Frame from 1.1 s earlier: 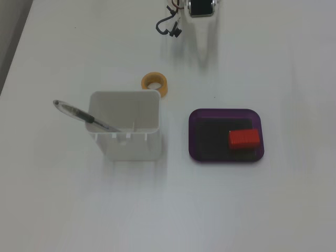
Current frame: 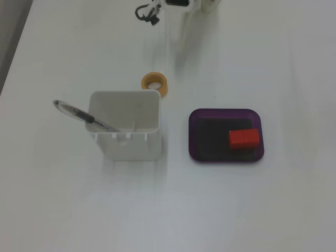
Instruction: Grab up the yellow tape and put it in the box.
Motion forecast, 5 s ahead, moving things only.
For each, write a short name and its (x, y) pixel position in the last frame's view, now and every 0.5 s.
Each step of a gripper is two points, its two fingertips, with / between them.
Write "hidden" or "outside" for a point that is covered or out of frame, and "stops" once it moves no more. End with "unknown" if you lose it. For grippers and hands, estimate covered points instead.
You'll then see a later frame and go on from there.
yellow tape roll: (154, 85) (154, 85) (154, 85) (154, 85) (157, 84) (162, 76) (225, 51) (224, 93) (219, 117) (211, 130) (209, 132)
gripper: (175, 45)/(175, 45) (172, 54)/(168, 60) (154, 64)/(149, 73) (161, 67)/(157, 76) (164, 70)/(160, 79) (163, 73)/(163, 73) (220, 51)/(220, 51) (225, 93)/(225, 93) (225, 110)/(225, 110) (214, 116)/(215, 121) (220, 81)/(221, 87)

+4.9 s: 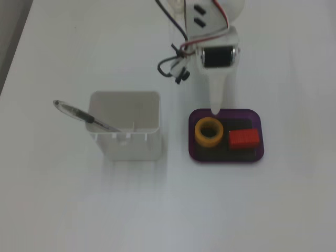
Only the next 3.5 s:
gripper: (216, 99)/(217, 107) (215, 27)/(216, 28) (209, 55)/(209, 56) (207, 58)/(208, 61) (207, 57)/(207, 58) stops

